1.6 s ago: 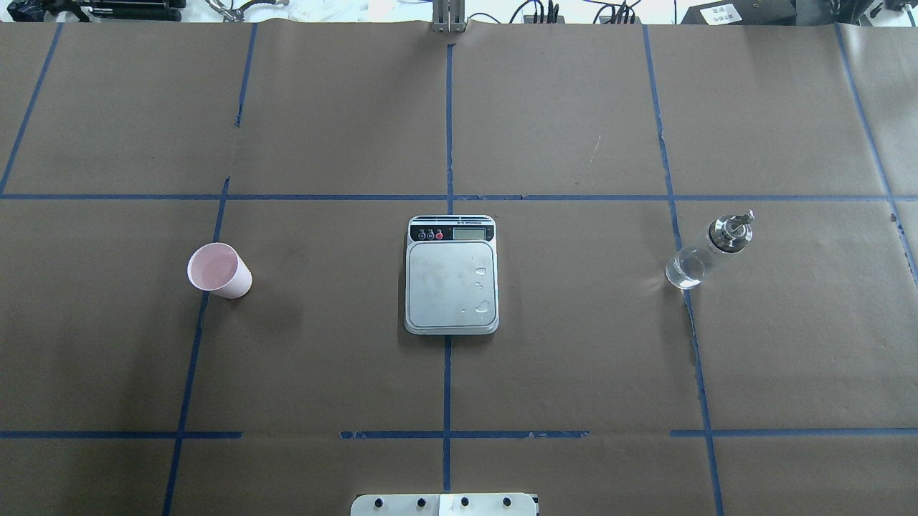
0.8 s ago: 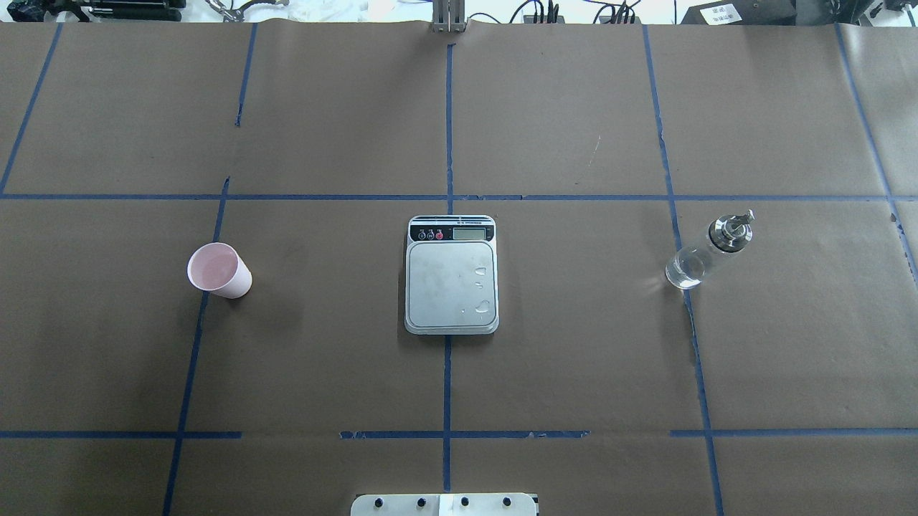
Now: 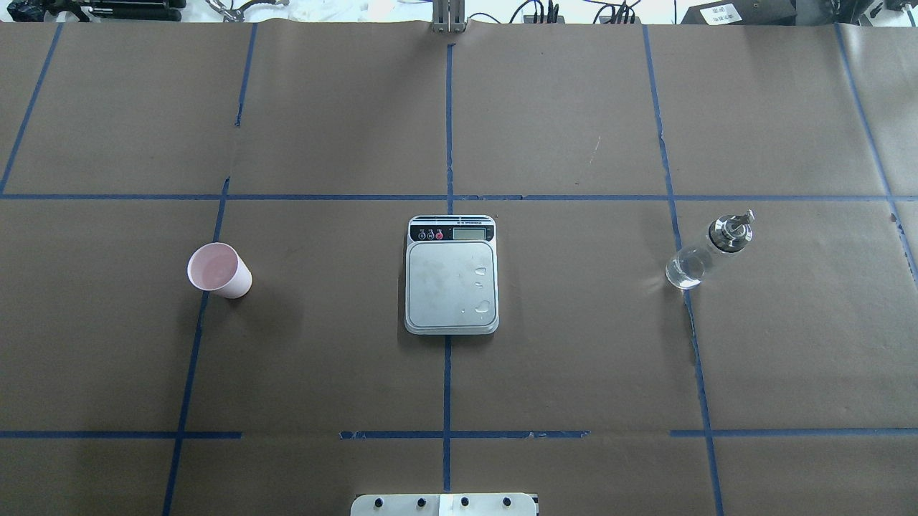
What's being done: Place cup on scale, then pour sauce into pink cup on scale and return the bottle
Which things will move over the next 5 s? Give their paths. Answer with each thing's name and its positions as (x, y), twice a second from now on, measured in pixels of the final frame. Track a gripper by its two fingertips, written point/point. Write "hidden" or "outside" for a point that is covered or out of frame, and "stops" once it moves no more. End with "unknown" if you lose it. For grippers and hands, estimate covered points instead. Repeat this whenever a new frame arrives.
pink cup: (219, 269) (219, 269) (219, 269) (219, 269) (219, 269) (219, 269) (246, 257) (279, 243) (321, 238) (379, 248) (437, 259)
robot's left gripper: outside (20, 183)/(77, 176) (126, 244)/(184, 231) (152, 272)/(208, 258) (158, 277)/(212, 264) (166, 282)/(213, 272) (193, 280)/(196, 280) (204, 273)/(206, 273) (308, 238)/(310, 237) (396, 259)/(397, 258) (432, 265)/(433, 264)
robot's right gripper: outside outside outside outside outside outside outside outside outside outside (870, 144)/outside

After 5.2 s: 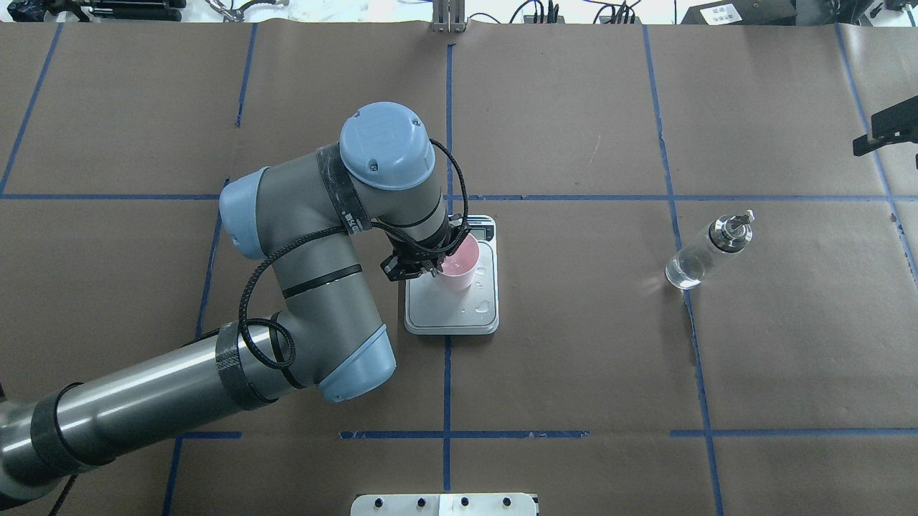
robot's left gripper: (434, 269)/(435, 269) (433, 272)/(437, 270) (396, 282)/(447, 256) (343, 226)/(406, 200) (236, 199)/(304, 190) (127, 165)/(195, 177) (57, 143)/(121, 171) (31, 121)/(93, 150) (42, 116)/(100, 144) (35, 120)/(93, 147) (23, 119)/(80, 147)
robot's right gripper: (854, 149)/(912, 162) (820, 166)/(879, 179) (785, 202)/(847, 216) (750, 252)/(817, 259) (744, 270)/(809, 271) (736, 271)/(797, 266) (724, 265)/(779, 257) (711, 276)/(766, 266) (698, 274)/(753, 264) (690, 274)/(744, 264) (683, 271)/(736, 261)

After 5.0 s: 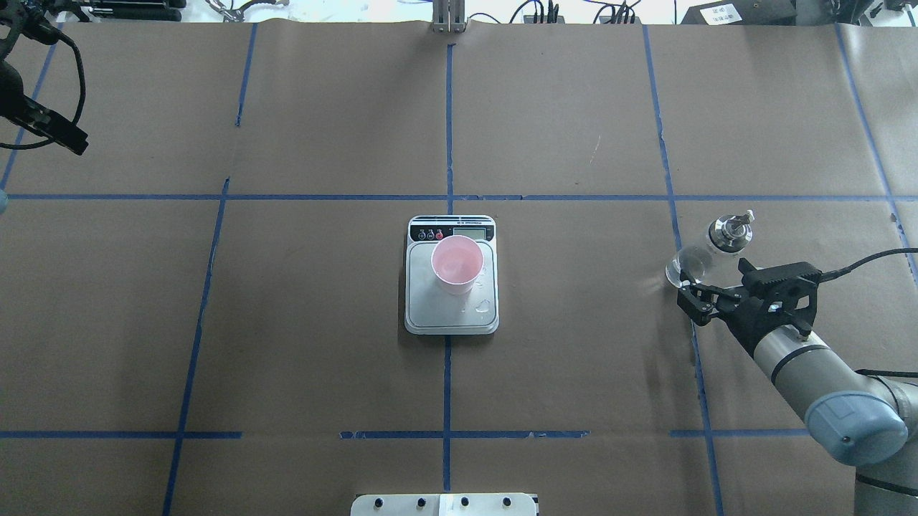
clear glass bottle with metal spout: (709, 252) (709, 252) (709, 252) (709, 252) (709, 249) (711, 232) (708, 212) (681, 199) (647, 197) (614, 189) (597, 186)
robot's left gripper: (23, 119)/(80, 147) (19, 115)/(76, 145) (18, 113)/(75, 143) (17, 111)/(75, 142) (13, 113)/(72, 144) (8, 113)/(67, 144) (2, 112)/(61, 143) outside/(53, 146) outside/(12, 139) outside outside
robot's right gripper: (682, 271)/(735, 260) (666, 269)/(718, 258) (667, 263)/(720, 252) (673, 256)/(726, 246) (675, 250)/(723, 241) (682, 227)/(720, 220) (676, 210)/(718, 200) (650, 196)/(693, 184) (624, 197)/(664, 173) (596, 189)/(633, 162) (573, 180)/(604, 149)

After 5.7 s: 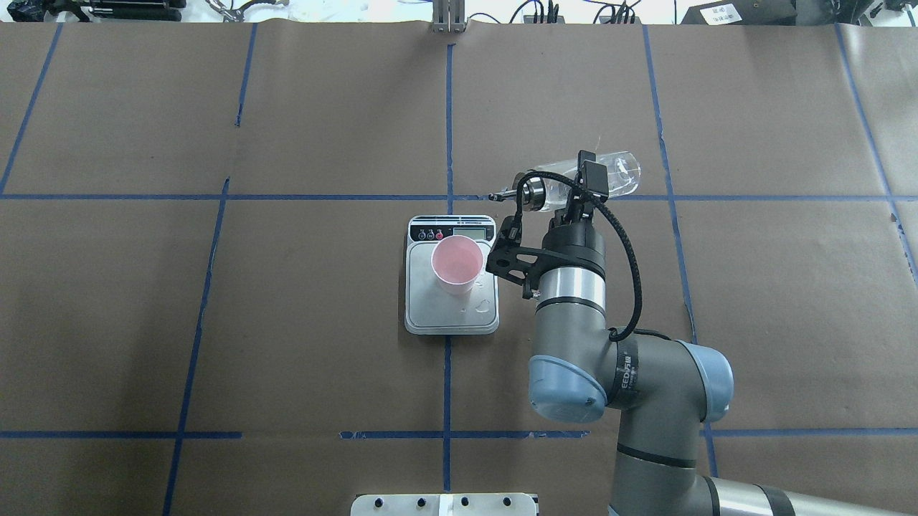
clear glass bottle with metal spout: (574, 182) (570, 187) (567, 192) (564, 196) (562, 199) (562, 199) (561, 199) (561, 199) (559, 201) (557, 204) (554, 207)
robot's right gripper: (567, 185)/(585, 154) (562, 191)/(571, 163) (565, 192)/(566, 166) (564, 196)/(560, 173) (563, 199)/(557, 177) (563, 199)/(557, 177) (562, 199)/(556, 177) (561, 200)/(556, 177) (560, 201)/(555, 178) (556, 201)/(552, 179) (551, 204)/(551, 181)

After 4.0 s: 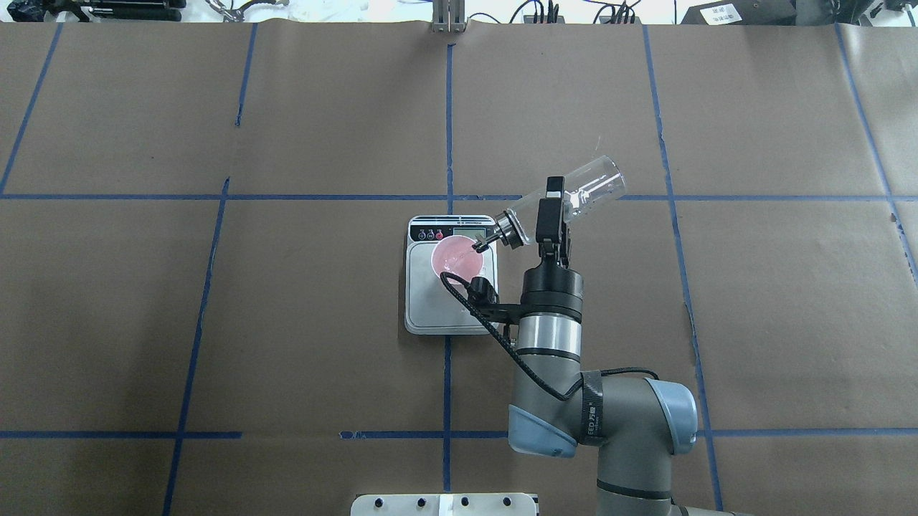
clear glass bottle with metal spout: (559, 201) (557, 204) (555, 206) (552, 209) (548, 214) (577, 214) (630, 219) (663, 223) (697, 233) (706, 242) (709, 247)
robot's right gripper: (560, 200)/(555, 178) (556, 201)/(552, 179) (552, 204)/(551, 181) (547, 207)/(554, 183) (533, 212)/(557, 188) (560, 207)/(597, 185) (619, 211)/(662, 197) (635, 216)/(679, 211) (667, 224)/(709, 223) (680, 234)/(721, 233) (683, 241)/(723, 242)

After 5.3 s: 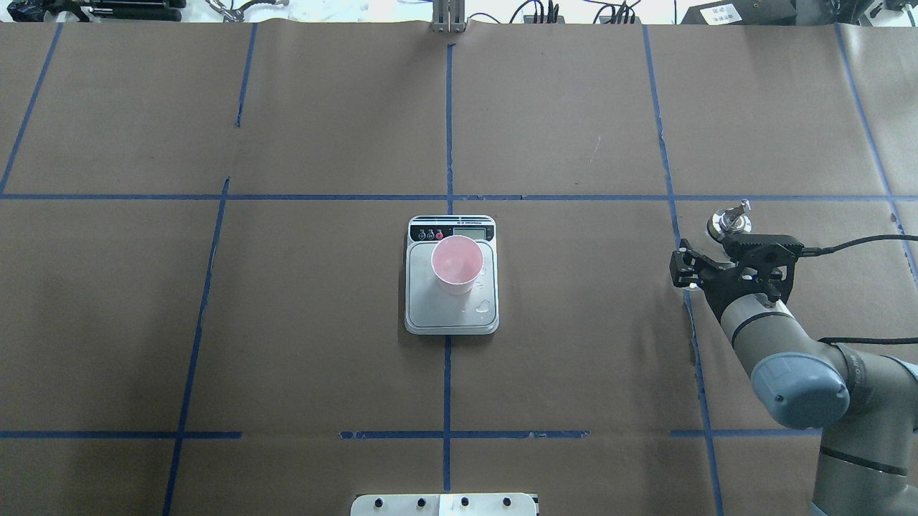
robot's right gripper: (683, 242)/(723, 243) (682, 241)/(722, 243) (681, 241)/(721, 243) (679, 239)/(718, 241) (682, 237)/(721, 239) (684, 238)/(723, 239) (685, 238)/(724, 240) (682, 237)/(722, 239) (676, 239)/(731, 242) (677, 239)/(733, 242) (689, 243)/(745, 247)

